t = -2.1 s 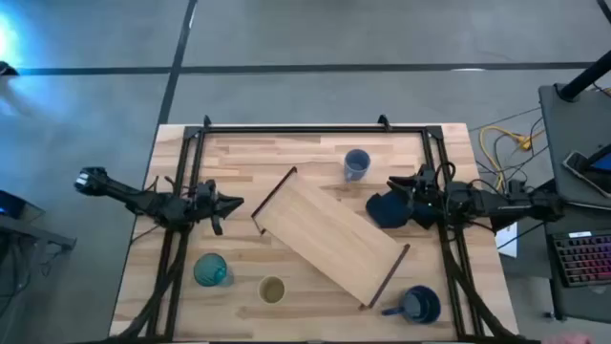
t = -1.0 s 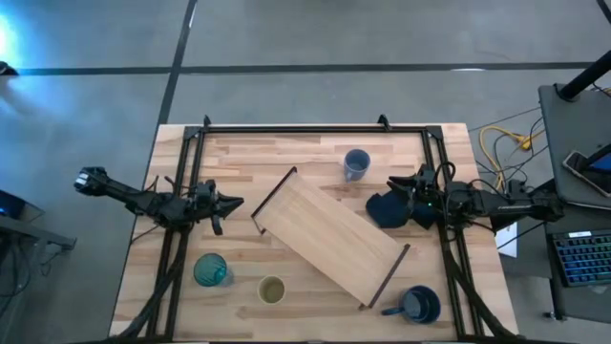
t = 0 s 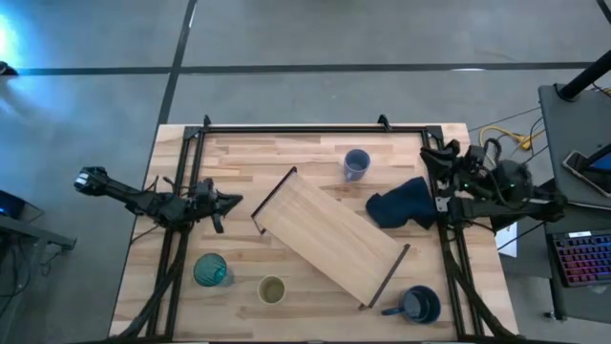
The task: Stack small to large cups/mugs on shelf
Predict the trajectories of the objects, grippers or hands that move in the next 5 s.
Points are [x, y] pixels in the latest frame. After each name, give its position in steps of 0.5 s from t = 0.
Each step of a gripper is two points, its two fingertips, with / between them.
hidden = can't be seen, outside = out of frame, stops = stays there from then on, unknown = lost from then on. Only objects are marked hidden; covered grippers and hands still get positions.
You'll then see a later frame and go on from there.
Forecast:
robot's left gripper: [242, 196]/[242, 196] [224, 166]/[224, 166] [221, 162]/[221, 162] [207, 139]/[207, 140] [207, 180]/[208, 180] [217, 217]/[217, 217] [222, 225]/[222, 225] [204, 219]/[205, 222] [208, 228]/[208, 237] [205, 248]/[206, 259] [208, 250]/[209, 260]
robot's right gripper: [421, 151]/[421, 148] [425, 149]/[425, 146] [425, 149]/[426, 145] [427, 144]/[428, 141] [428, 141]/[430, 138] [428, 141]/[430, 138] [428, 141]/[429, 138] [423, 146]/[424, 143] [413, 150]/[414, 148] [401, 155]/[403, 153] [401, 155]/[403, 152]

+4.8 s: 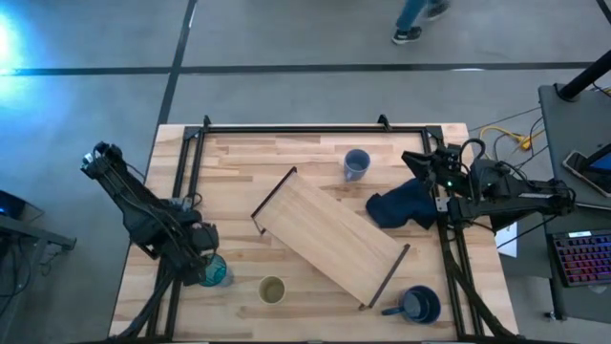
teal translucent tumbler: [213, 270] [213, 270] [211, 270] [229, 242] [260, 216] [277, 206] [281, 205] stops
robot's left gripper: [208, 249]/[209, 260] [207, 249]/[208, 259] [208, 255]/[208, 255] [223, 224]/[223, 224] [264, 189]/[264, 189] [277, 189]/[277, 189] [279, 186]/[279, 186] [279, 185]/[279, 185] [279, 188]/[279, 188] [282, 185]/[282, 189] [279, 182]/[280, 186]
robot's right gripper: [401, 155]/[402, 152] [401, 155]/[403, 152] [401, 155]/[403, 152] [400, 157]/[401, 155] [389, 157]/[389, 154] [362, 163]/[363, 160] [329, 188]/[329, 188] [314, 205]/[314, 205] [306, 207]/[306, 207] stops

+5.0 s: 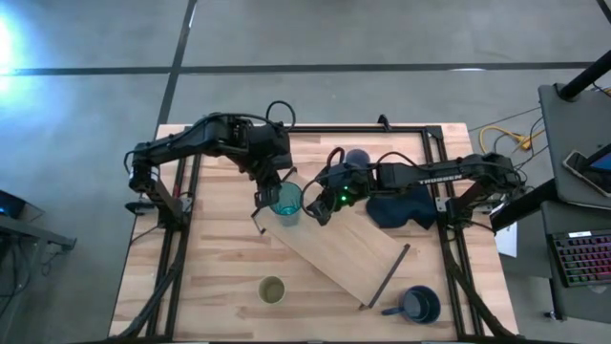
pale yellow cup: [272, 290] [272, 290] [272, 290] [272, 290] [272, 290] hidden hidden hidden [287, 263] [293, 255] [300, 245]
robot's left gripper: [279, 182]/[280, 186] [265, 175]/[266, 179] [234, 210]/[235, 214] [240, 243]/[245, 247] [266, 272]/[274, 277] [258, 274]/[265, 282] [260, 277]/[267, 285] [267, 284]/[267, 284] [270, 260]/[270, 260] [291, 237]/[291, 237] [293, 227]/[293, 227]
robot's right gripper: [307, 207]/[307, 207] [309, 197]/[309, 197] [329, 185]/[329, 185] [341, 180]/[346, 176] [366, 157]/[371, 150] [373, 158]/[379, 152] [373, 158]/[379, 151] [374, 159]/[380, 153] [383, 173]/[388, 167] [375, 199]/[378, 192] [357, 229]/[358, 225]

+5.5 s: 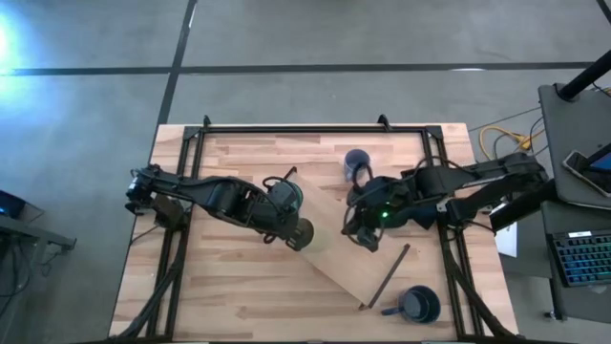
pale yellow cup: [306, 235] [308, 236] [309, 236] [312, 236] [314, 236] [315, 236] [315, 236] [318, 228] stops
robot's left gripper: [294, 225]/[294, 225] [297, 225]/[297, 225] [296, 224]/[297, 225] [296, 223]/[300, 226] [300, 232]/[304, 235] [293, 254]/[297, 257] [303, 249]/[307, 252] [305, 240]/[309, 242] [302, 237]/[306, 239] [301, 236]/[305, 239] [297, 241]/[301, 244]
robot's right gripper: [341, 233]/[341, 233] [336, 238]/[336, 238] [335, 238]/[335, 238] [336, 238]/[336, 238] [336, 239]/[336, 239] [335, 234]/[335, 234] [335, 235]/[335, 235] [332, 233]/[332, 233] [331, 230]/[331, 230] [330, 226]/[330, 226] [336, 222]/[336, 222]

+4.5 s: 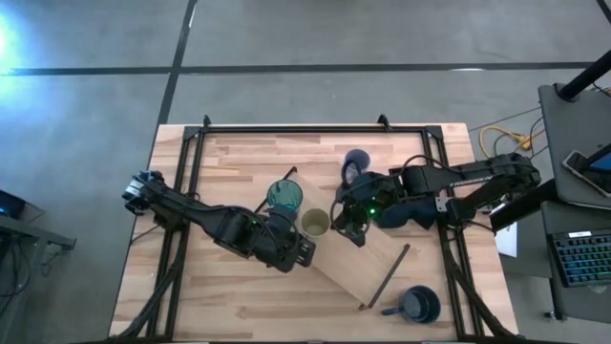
lavender blue mug: [356, 165] [356, 165] [356, 165] [356, 165] [356, 165] [356, 165] [357, 166] [358, 168] [359, 169] [369, 168] [386, 164]
robot's left gripper: [301, 236]/[305, 239] [297, 241]/[301, 244] [295, 253]/[299, 257] [295, 254]/[299, 258] [269, 268]/[272, 272] [252, 256]/[255, 259] [248, 252]/[250, 254] stops
robot's right gripper: [330, 226]/[330, 226] [336, 222]/[336, 222] [378, 206]/[378, 205] [395, 190]/[397, 186] [379, 159]/[383, 156] [367, 152]/[372, 149] [363, 155]/[369, 151] [363, 159]/[368, 156] [366, 158]/[366, 158] [373, 158]/[373, 158] [402, 150]/[402, 150]

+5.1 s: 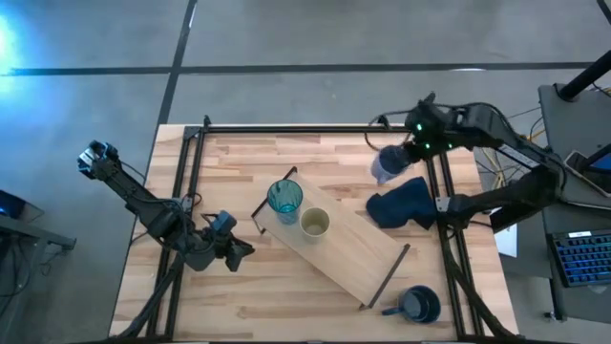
lavender blue mug: [390, 163] [370, 208] [356, 237] [351, 245] stops
robot's left gripper: [252, 247]/[254, 250] [252, 239]/[255, 242] [253, 237]/[256, 239] [256, 236]/[259, 238] [256, 233]/[258, 235] [256, 233]/[259, 235] [258, 232]/[261, 235] [273, 244]/[275, 246] [308, 261]/[308, 261] [340, 278]/[340, 278] [340, 279]/[340, 279]
robot's right gripper: [402, 156]/[402, 156] [384, 198]/[384, 198] [369, 225]/[369, 225] [359, 235]/[359, 235] [357, 237]/[358, 236] [358, 237]/[360, 236] [360, 234]/[366, 232] [386, 232]/[387, 231] [390, 214]/[390, 214] [396, 208]/[396, 208] [397, 207]/[397, 207]

